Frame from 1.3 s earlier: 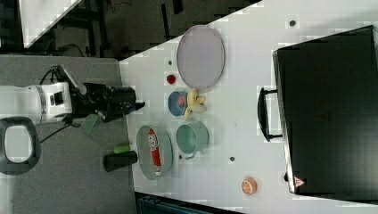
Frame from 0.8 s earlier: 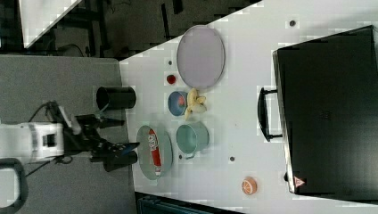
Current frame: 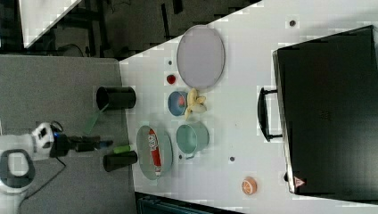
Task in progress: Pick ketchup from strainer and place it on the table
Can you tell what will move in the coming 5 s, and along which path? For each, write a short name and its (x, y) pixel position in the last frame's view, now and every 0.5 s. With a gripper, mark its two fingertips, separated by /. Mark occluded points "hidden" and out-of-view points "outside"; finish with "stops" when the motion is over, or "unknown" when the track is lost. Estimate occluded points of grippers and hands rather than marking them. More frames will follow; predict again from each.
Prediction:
red ketchup bottle: (155, 151) (155, 151) (155, 151) (154, 151) (154, 152) (144, 153) (133, 148) (146, 131) (159, 114) (181, 117) (205, 124)
black robot gripper: (113, 143)/(100, 139) (124, 143)/(112, 142) (145, 139)/(134, 140) (156, 138)/(147, 139) (157, 140)/(148, 140) (149, 143)/(141, 142) (141, 139)/(131, 137) (155, 121)/(145, 119) (169, 102)/(159, 100) (191, 108)/(181, 105) (214, 118)/(205, 115)

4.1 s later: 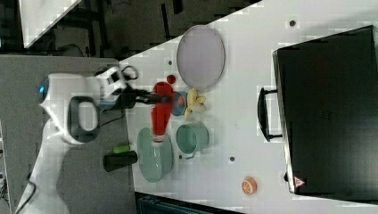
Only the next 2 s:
red ketchup bottle: (161, 111) (185, 118) (208, 125) (221, 129) (221, 129)
black robot gripper: (171, 99)/(161, 98) (194, 109)/(185, 107) (217, 119)/(209, 116) (219, 119)/(209, 113) (193, 107)/(177, 95)

